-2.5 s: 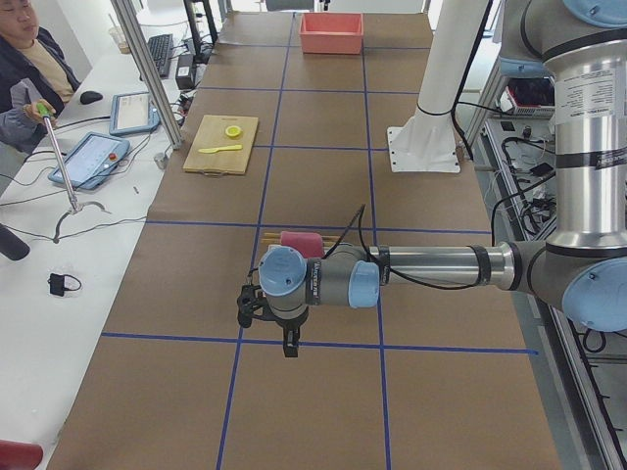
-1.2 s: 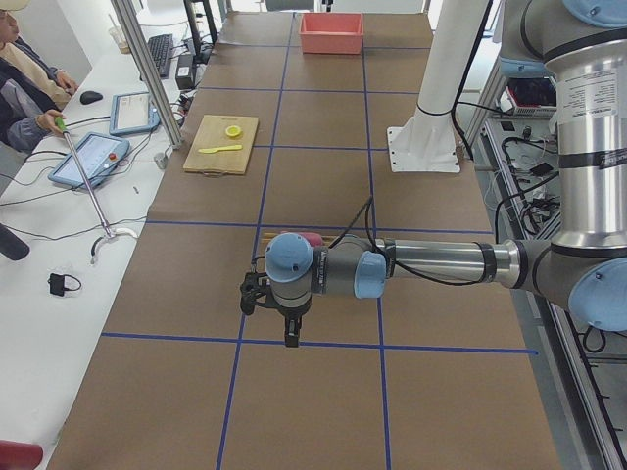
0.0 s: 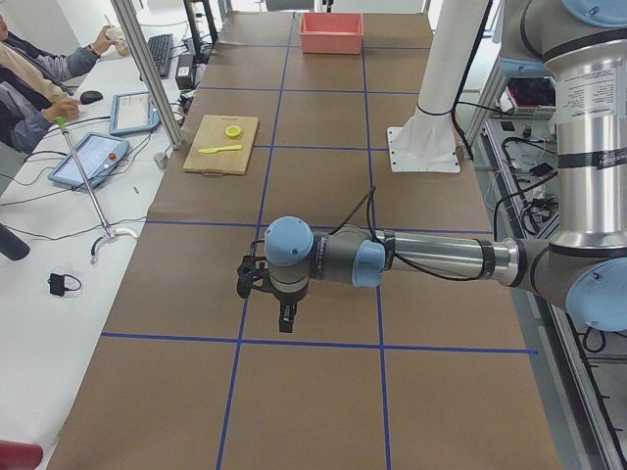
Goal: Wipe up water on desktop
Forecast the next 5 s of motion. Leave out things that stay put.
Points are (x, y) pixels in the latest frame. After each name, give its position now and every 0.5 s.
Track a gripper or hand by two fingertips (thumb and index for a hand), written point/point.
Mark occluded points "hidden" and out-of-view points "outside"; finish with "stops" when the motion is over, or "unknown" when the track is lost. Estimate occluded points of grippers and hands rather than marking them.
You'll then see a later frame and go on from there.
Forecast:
plastic drink cup with straw: (118, 40) (87, 48) (57, 55) (40, 59) (42, 59) (43, 58) (42, 57) (42, 56) (57, 51) (90, 41) (109, 38)
hand on the right: (115, 41)/(112, 27) (83, 45)/(82, 32) (52, 49)/(52, 37) (34, 51)/(34, 40) (35, 50)/(34, 39) (36, 50)/(34, 38) (36, 50)/(35, 38) (36, 49)/(37, 38) (52, 46)/(52, 34) (86, 41)/(83, 26) (106, 40)/(102, 25)
robot's left gripper: (288, 322)/(293, 287) (285, 315)/(294, 281) (280, 306)/(291, 274) (285, 285)/(292, 254) (295, 267)/(298, 238) (293, 261)/(296, 233) (298, 248)/(299, 222) (301, 248)/(302, 224) (300, 251)/(301, 230) (299, 247)/(300, 236) (298, 242)/(298, 240)

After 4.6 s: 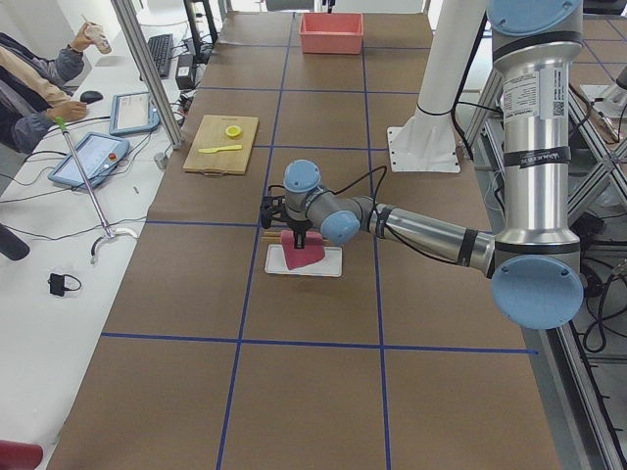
pink-red cloth: (302, 250) (298, 247) (295, 222) (293, 179) (295, 132) (304, 88) (307, 71) (304, 68) (302, 68) (302, 65) (301, 61)
plastic drink cup with straw: (98, 38) (112, 38) (119, 38) stops
hand on the right: (94, 40)/(90, 24) (110, 39)/(106, 25) outside outside outside outside outside outside outside outside outside
robot's left gripper: (299, 244)/(299, 239) (296, 241)/(297, 240) (293, 228)/(293, 227) (285, 168)/(285, 168) (296, 107)/(296, 106) (300, 73)/(300, 72) (303, 58)/(303, 57) (301, 55)/(300, 55) (299, 57)/(298, 57) (296, 56)/(296, 55) (297, 51)/(296, 51)
robot's right gripper: (330, 14)/(325, 6) (330, 14)/(325, 6) (330, 14)/(325, 7) (327, 14)/(322, 8) (322, 22)/(316, 18) (322, 33)/(313, 32) (324, 41)/(312, 41) (325, 45)/(311, 45) (328, 45)/(314, 46) (327, 48)/(312, 48) (323, 53)/(309, 52)

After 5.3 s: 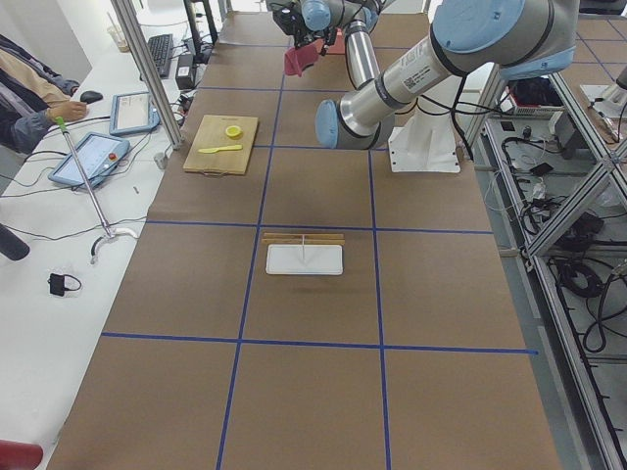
robot's left gripper: (297, 49)/(297, 49) (300, 47)/(300, 46) (302, 45)/(301, 44) (302, 45)/(301, 44) (305, 47)/(299, 39) (303, 57)/(292, 41) (299, 79)/(288, 63) (297, 108)/(288, 91) (293, 135)/(287, 118) (285, 162)/(283, 144) (281, 177)/(281, 158)
robot's right gripper: (320, 55)/(306, 53) (318, 56)/(304, 53) (315, 57)/(306, 55) (311, 56)/(310, 56) (311, 56)/(310, 56) (312, 51)/(312, 50) (316, 31)/(315, 31) (320, 40)/(320, 39) (325, 64)/(325, 63) (334, 91)/(334, 91) (342, 109)/(342, 109)

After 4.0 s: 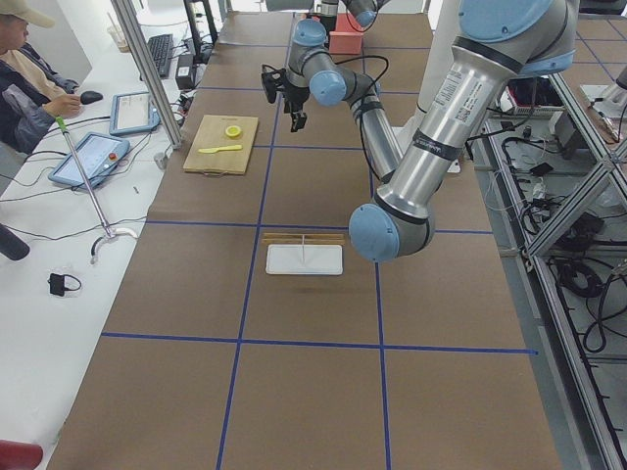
pink-red cloth: hidden hidden hidden (339, 97) (336, 75) (339, 94) (341, 104) (341, 105) (338, 86) (334, 60) (333, 33)
robot's left gripper: (293, 138)/(287, 121) (284, 163)/(282, 145) (281, 179)/(280, 160) (282, 191)/(282, 171) (283, 193)/(283, 173) (284, 199)/(285, 179) (281, 223)/(285, 202) (286, 245)/(292, 218) stops
robot's right gripper: (326, 66)/(326, 66) (335, 93)/(335, 93) (342, 109)/(342, 109) (341, 93)/(341, 93) (343, 73)/(343, 72) (343, 84)/(343, 84) (353, 115)/(353, 115) (350, 115)/(351, 115) (348, 85)/(348, 85) (343, 60)/(343, 59) (337, 29)/(337, 28)

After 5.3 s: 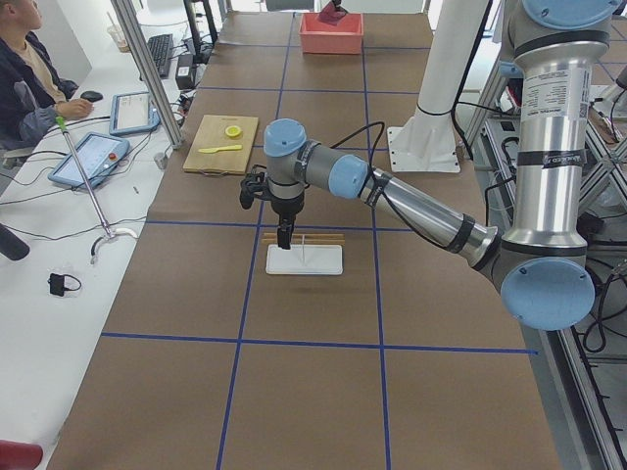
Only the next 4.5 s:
robot's left gripper: (286, 248)/(292, 221) (285, 249)/(290, 221) (287, 255)/(291, 228) (285, 293)/(292, 263) (282, 318)/(290, 284) (290, 326)/(297, 292) (297, 339)/(302, 304) (291, 333)/(298, 298) (292, 333)/(299, 299) (286, 322)/(296, 288)
robot's right gripper: (338, 12)/(338, 12) (341, 9)/(340, 7) (342, 10)/(339, 2) (339, 10)/(335, 1) (337, 9)/(333, 0) stops

